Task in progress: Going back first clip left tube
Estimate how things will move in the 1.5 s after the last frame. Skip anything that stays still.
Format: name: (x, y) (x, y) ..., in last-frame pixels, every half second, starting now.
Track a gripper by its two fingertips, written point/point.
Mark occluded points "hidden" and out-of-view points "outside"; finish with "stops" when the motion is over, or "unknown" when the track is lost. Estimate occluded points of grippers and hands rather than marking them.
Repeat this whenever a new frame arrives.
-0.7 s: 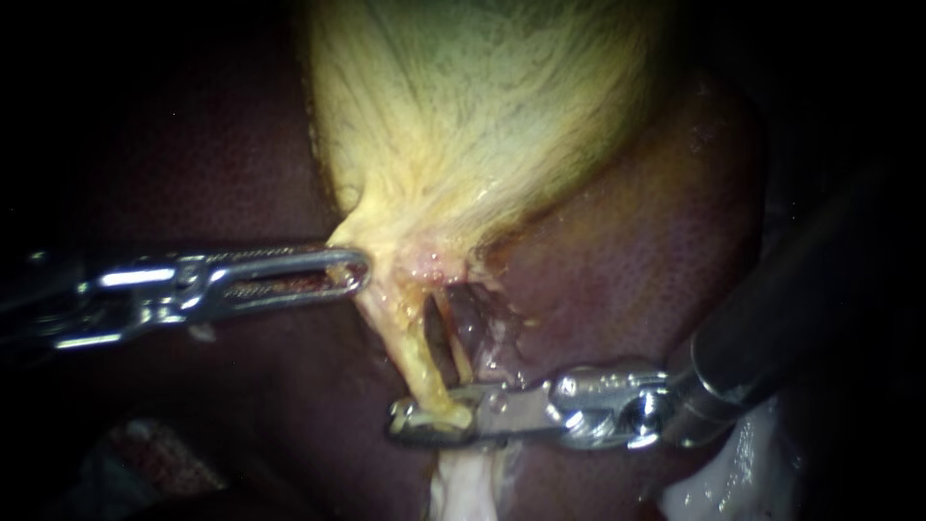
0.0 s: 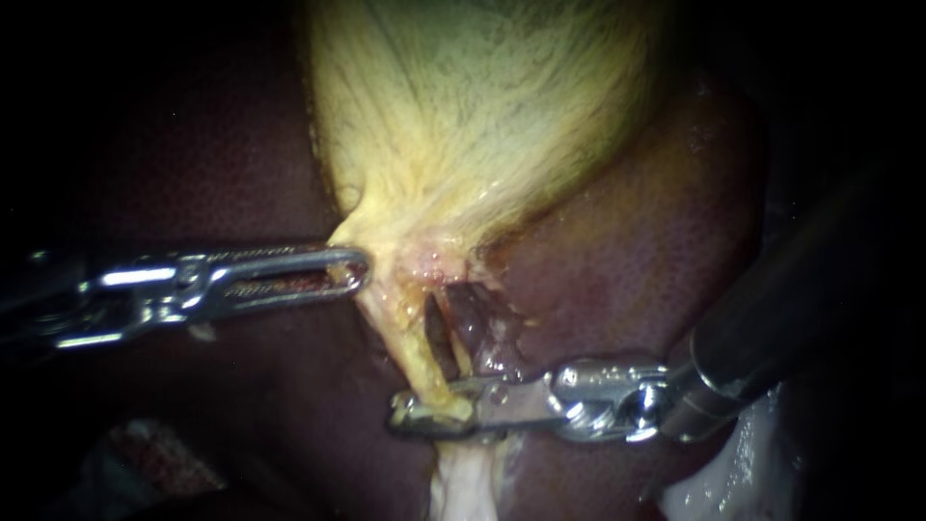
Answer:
right gripper: (395, 401)/(391, 426) (421, 384)/(412, 453) (461, 360)/(453, 445) (496, 352)/(492, 434)

